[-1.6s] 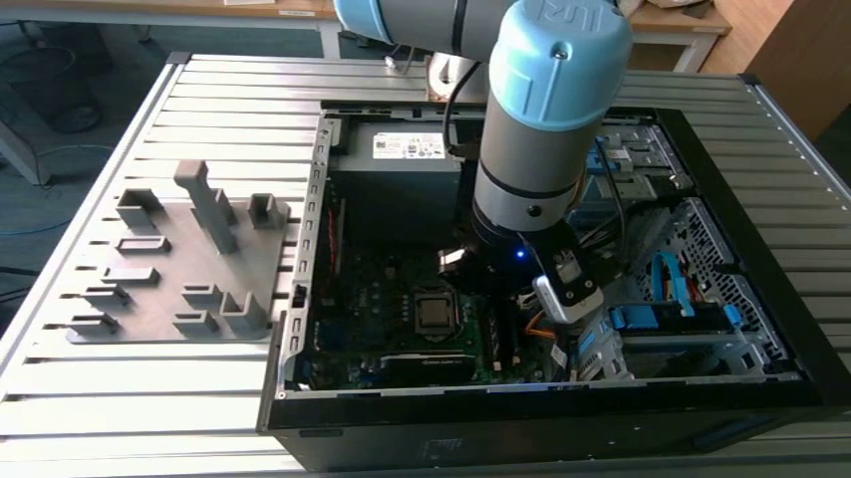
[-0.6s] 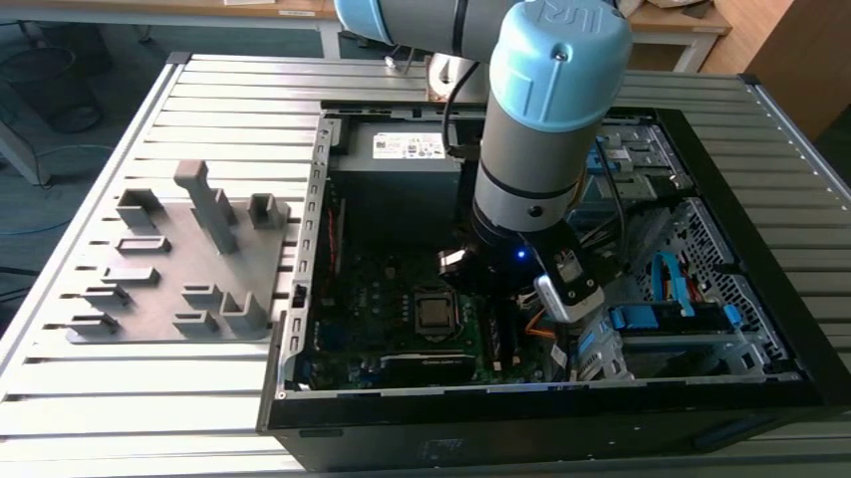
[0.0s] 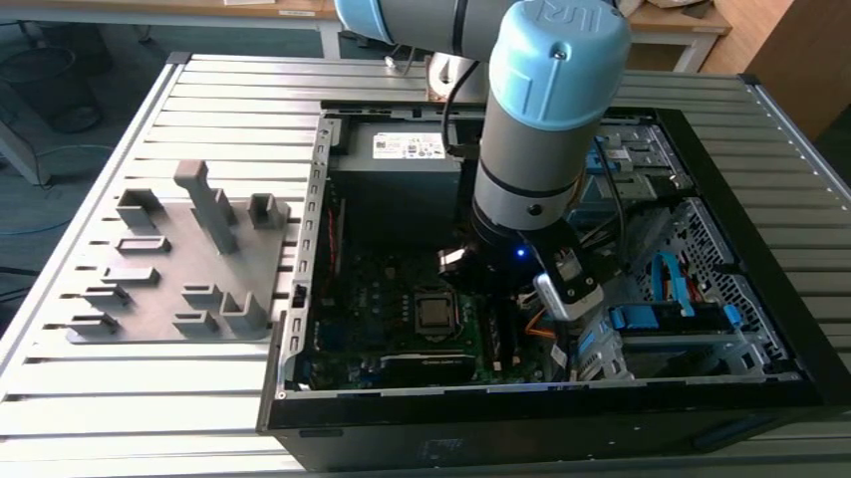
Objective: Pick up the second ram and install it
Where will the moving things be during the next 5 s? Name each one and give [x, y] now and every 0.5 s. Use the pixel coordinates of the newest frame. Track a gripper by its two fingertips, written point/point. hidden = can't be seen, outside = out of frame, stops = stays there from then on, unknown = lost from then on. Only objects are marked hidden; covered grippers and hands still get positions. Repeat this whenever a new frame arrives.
gripper: [493, 303]/[489, 303] [493, 303]/[489, 303] [491, 306]/[488, 306] [491, 307]/[488, 307] [494, 307]/[484, 307] [496, 301]/[486, 301] [499, 290]/[489, 290] [495, 282]/[494, 282] stops

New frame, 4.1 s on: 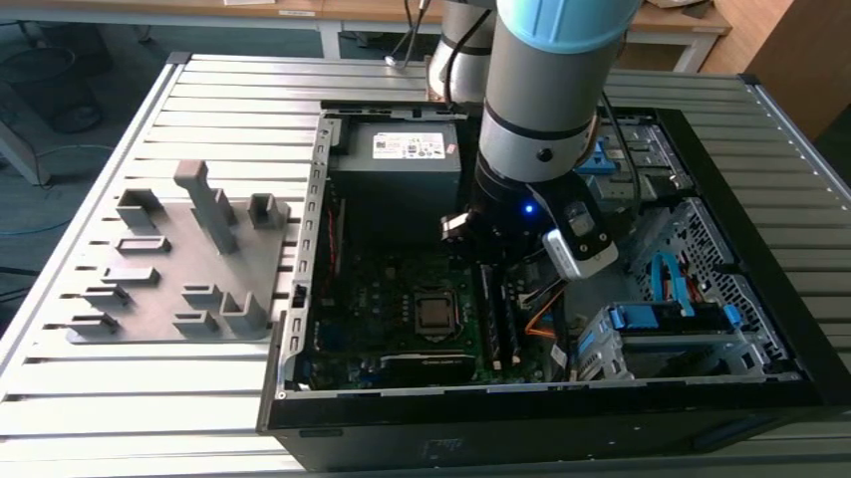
gripper: [495, 278]/[495, 278] [495, 278]/[495, 278] [495, 278]/[495, 278] [494, 275]/[494, 275] [490, 262]/[490, 262] [488, 260]/[488, 260] [486, 263]/[486, 263] [486, 264]/[486, 264] [487, 262]/[487, 262] [489, 275]/[489, 275] [490, 289]/[490, 289]

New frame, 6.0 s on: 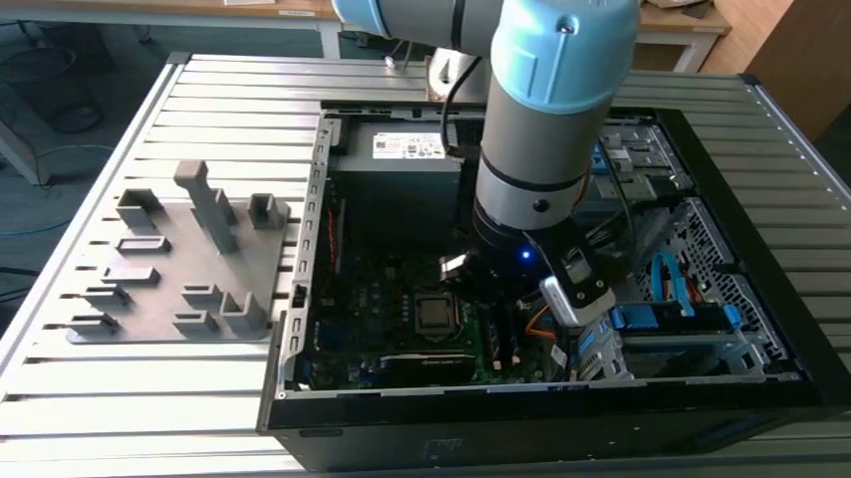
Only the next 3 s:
gripper: [494, 315]/[494, 315] [494, 321]/[493, 322] [493, 322]/[493, 322] [494, 319]/[494, 319] [492, 303]/[492, 303] [490, 291]/[490, 291] [492, 285]/[492, 285]

